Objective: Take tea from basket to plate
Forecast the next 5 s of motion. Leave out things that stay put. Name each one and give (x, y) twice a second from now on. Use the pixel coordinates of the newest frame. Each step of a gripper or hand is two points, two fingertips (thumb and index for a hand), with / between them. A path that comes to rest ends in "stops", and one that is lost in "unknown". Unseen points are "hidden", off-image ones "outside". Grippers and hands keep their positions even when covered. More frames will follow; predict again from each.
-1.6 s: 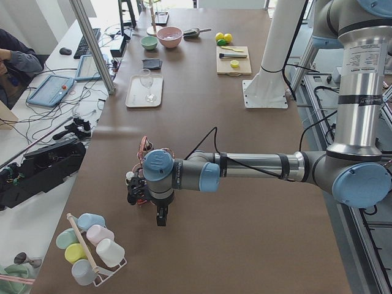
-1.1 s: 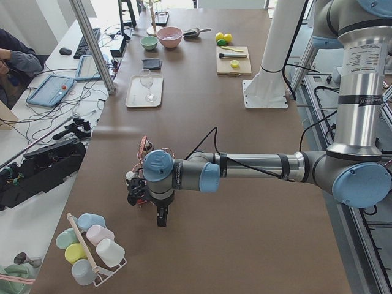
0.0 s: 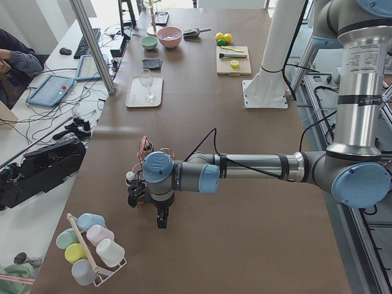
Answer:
robot's left gripper: (164, 223)/(167, 201) (165, 223)/(167, 200) (170, 224)/(173, 201) (171, 223)/(179, 201) (154, 214)/(171, 196) (138, 194)/(161, 183) (130, 168)/(154, 164) (130, 157)/(153, 155) (130, 151)/(152, 150) (135, 153)/(151, 153) (141, 154)/(146, 154)

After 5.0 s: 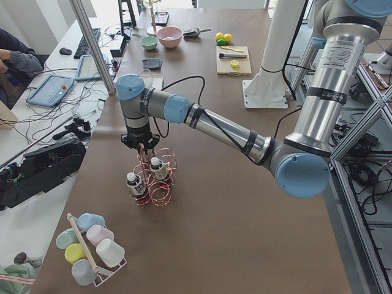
copper wire basket: (154, 177) (155, 175) (157, 167) (158, 151) (160, 134) (168, 116) (179, 98) (184, 90) (188, 85) (191, 86) (195, 86)
white-capped tea bottle: (148, 155) (147, 154) (148, 148) (149, 133) (150, 118) (158, 102) (168, 84) (174, 74) (179, 69) (184, 70) (189, 72)
white-capped tea bottle: (137, 187) (139, 186) (141, 178) (144, 161) (148, 144) (158, 126) (170, 107) (176, 97) (180, 91) (183, 91) (187, 91)
white-capped tea bottle: (160, 171) (162, 170) (163, 162) (165, 145) (167, 129) (174, 111) (185, 93) (190, 85) (194, 81) (198, 81) (202, 82)
person's hand: (1, 53)/(1, 59) (1, 53)/(1, 59) (1, 53)/(1, 59) (1, 53)/(1, 59) (1, 53)/(1, 59) (1, 55)/(1, 61) (1, 57)/(1, 62) (2, 74)/(4, 80) (4, 92)/(7, 97) (6, 92)/(8, 98) (7, 93)/(10, 98)
robot's left gripper: (141, 154)/(146, 154) (141, 152)/(147, 152) (139, 146)/(144, 146) (138, 131)/(143, 131) (145, 107)/(151, 107) (157, 82)/(162, 82) (172, 66)/(176, 66) (182, 56)/(186, 56) (188, 54)/(192, 54) (189, 56)/(192, 56) (192, 60)/(196, 60)
robot's right gripper: (193, 5)/outside (193, 5)/outside (193, 5)/outside (193, 4)/outside (192, 4)/outside (193, 4)/outside (193, 4)/outside (189, 4)/outside (187, 14)/(181, 11) (186, 26)/(178, 24) (191, 36)/(181, 35)

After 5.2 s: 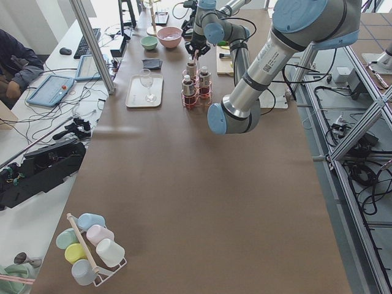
white-capped tea bottle: (192, 72) (192, 72) (192, 72) (192, 72) (191, 70) (188, 66) (186, 61) (181, 56) (174, 48) (162, 53) (151, 58)
robot's right gripper: (192, 40)/(182, 38) (195, 48)/(184, 45) (196, 57)/(185, 52) (196, 63)/(185, 57) (193, 64)/(184, 59) (189, 63)/(185, 61) (186, 51)/(182, 49) (177, 39)/(173, 37) (168, 32)/(165, 30) (153, 39)/(150, 37) (140, 45)/(137, 43)

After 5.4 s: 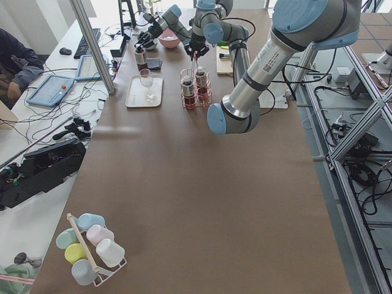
copper wire basket: (196, 86) (195, 86) (185, 92) (174, 99) (166, 109) (165, 126) (164, 144) (161, 158) (155, 167) (150, 175) (152, 175)
white-capped tea bottle: (141, 62) (141, 66) (142, 68) (142, 70) (142, 72) hidden hidden hidden hidden (141, 70) (141, 70)
white-capped tea bottle: (188, 92) (188, 92) (177, 100) (166, 107) (156, 118) (155, 137) (153, 156) (149, 172) (142, 179) (135, 185) (136, 186)
white-capped tea bottle: (202, 83) (201, 82) (191, 89) (180, 96) (172, 105) (171, 122) (170, 138) (168, 153) (162, 162) (158, 169) (159, 170)
robot's left gripper: (192, 62)/(195, 62) (188, 60)/(192, 60) (183, 58)/(187, 58) (172, 64)/(176, 64) (158, 81)/(163, 81) (153, 105)/(158, 105) (151, 124)/(157, 123) (146, 139)/(152, 139) (143, 149)/(149, 148) (138, 153)/(144, 153) (138, 154)/(143, 154)
robot's right gripper: (136, 49)/(133, 46) (136, 55)/(134, 52) (137, 58)/(135, 55) (139, 59)/(135, 54) (140, 56)/(135, 48) (149, 42)/(144, 35) (163, 29)/(159, 21) (168, 24)/(165, 14) (177, 12)/(176, 5) (187, 7)/(188, 1) (192, 7)/(193, 2)

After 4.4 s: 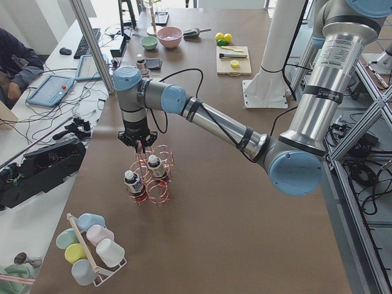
person's hand: (9, 94)/(11, 100) (9, 94)/(11, 100) (9, 94)/(11, 100) (9, 94)/(11, 100) (9, 94)/(11, 100) (16, 86)/(19, 91) (35, 68)/(39, 69) (53, 49)/(58, 47) (59, 46)/(64, 42) (61, 47)/(66, 44) (61, 48)/(67, 45)
robot's left gripper: (139, 152)/(144, 152) (138, 154)/(143, 154) (138, 154)/(144, 155) (138, 155)/(144, 155) (139, 157)/(145, 157) (134, 159)/(153, 159) (135, 168)/(159, 167) (141, 182)/(165, 177) (152, 194)/(174, 185) (157, 202)/(178, 189) (155, 209)/(173, 193)

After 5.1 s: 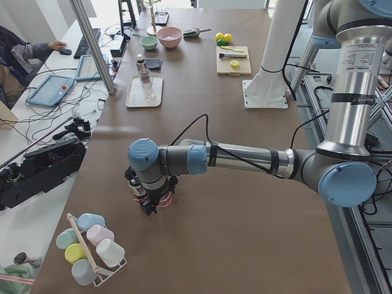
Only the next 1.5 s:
robot's left gripper: (156, 211)/(172, 193) (159, 221)/(164, 197) (159, 217)/(159, 193) (161, 214)/(159, 191)

